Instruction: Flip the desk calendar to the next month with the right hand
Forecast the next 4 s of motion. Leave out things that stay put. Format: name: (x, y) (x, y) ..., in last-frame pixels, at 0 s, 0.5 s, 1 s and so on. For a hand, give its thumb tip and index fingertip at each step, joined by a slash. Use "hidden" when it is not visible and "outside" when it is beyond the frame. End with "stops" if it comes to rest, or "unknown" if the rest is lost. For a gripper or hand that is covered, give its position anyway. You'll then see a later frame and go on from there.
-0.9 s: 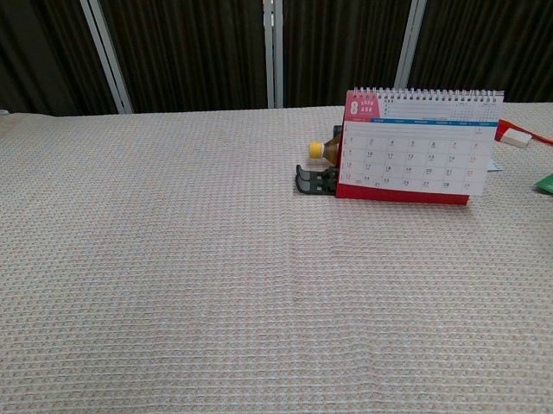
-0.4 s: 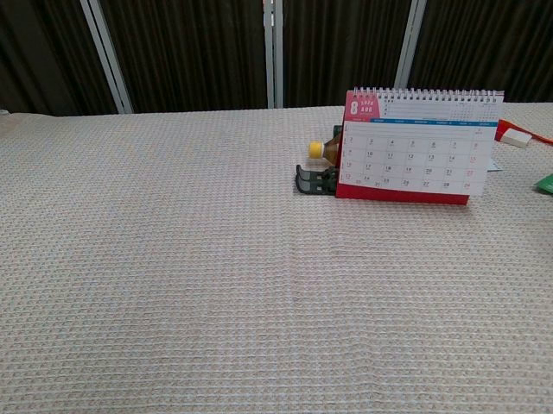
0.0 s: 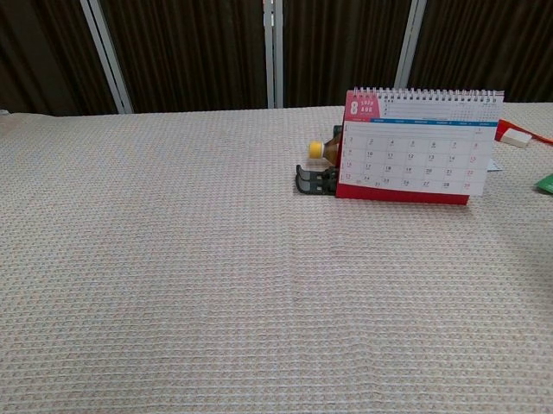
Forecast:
right robot hand: outside (469, 161)/(463, 210) (458, 184)/(448, 208) (470, 186)/(457, 202) (458, 179)/(443, 192) (425, 160)/(409, 174) (435, 53)/(424, 80) (466, 6)/(460, 17) (456, 49)/(456, 67)

